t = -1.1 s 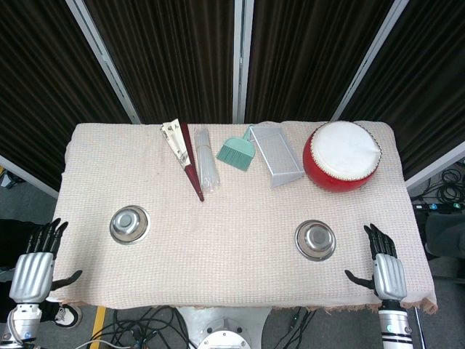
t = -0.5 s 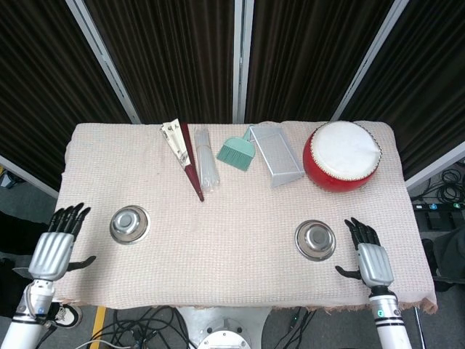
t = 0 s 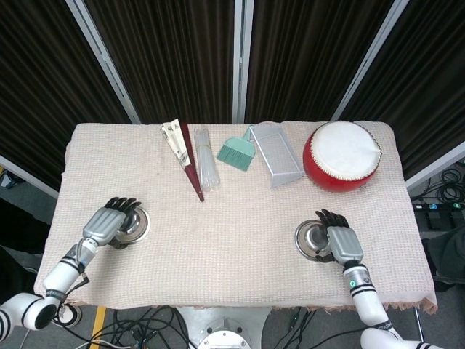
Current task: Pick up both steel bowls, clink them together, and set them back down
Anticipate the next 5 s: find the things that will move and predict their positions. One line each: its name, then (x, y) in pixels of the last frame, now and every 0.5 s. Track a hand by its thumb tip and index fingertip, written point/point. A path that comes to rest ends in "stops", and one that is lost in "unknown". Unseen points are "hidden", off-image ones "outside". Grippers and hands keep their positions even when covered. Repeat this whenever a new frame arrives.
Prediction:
steel bowl: (129, 224) (130, 225) (131, 218) (146, 202) (185, 201) (205, 203) (194, 197) (199, 201) (212, 203) (189, 194) (147, 208)
steel bowl: (315, 240) (314, 238) (315, 233) (304, 215) (261, 202) (226, 198) (227, 193) (224, 196) (220, 199) (230, 196) (273, 205)
left robot hand: (127, 245)/(141, 202) (130, 244)/(143, 206) (129, 237)/(137, 202) (149, 224)/(148, 183) (191, 226)/(185, 177) (211, 228)/(205, 178) (202, 222)/(193, 173) (205, 225)/(199, 177) (216, 228)/(213, 180) (196, 217)/(186, 171) (149, 228)/(147, 188)
right robot hand: (316, 257)/(315, 212) (311, 253)/(309, 214) (309, 250)/(309, 216) (296, 233)/(302, 197) (257, 219)/(258, 182) (229, 215)/(225, 180) (232, 207)/(230, 176) (230, 211)/(225, 177) (228, 215)/(219, 180) (238, 210)/(231, 178) (271, 222)/(276, 185)

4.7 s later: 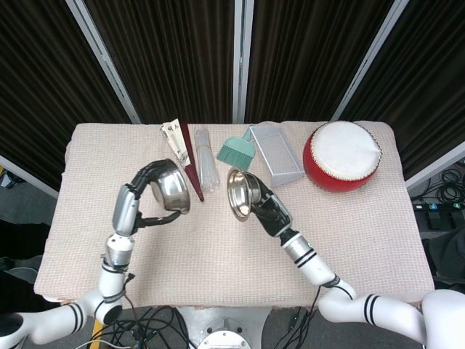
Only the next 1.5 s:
steel bowl: (171, 189) (130, 220) (137, 224) (143, 227)
steel bowl: (243, 194) (293, 212) (313, 224) (329, 234)
left robot hand: (180, 212)/(167, 166) (128, 239)/(134, 203) (125, 240)/(130, 198) (123, 241)/(127, 193)
right robot hand: (250, 208)/(245, 175) (285, 231)/(296, 192) (309, 240)/(323, 197) (328, 248)/(345, 201)

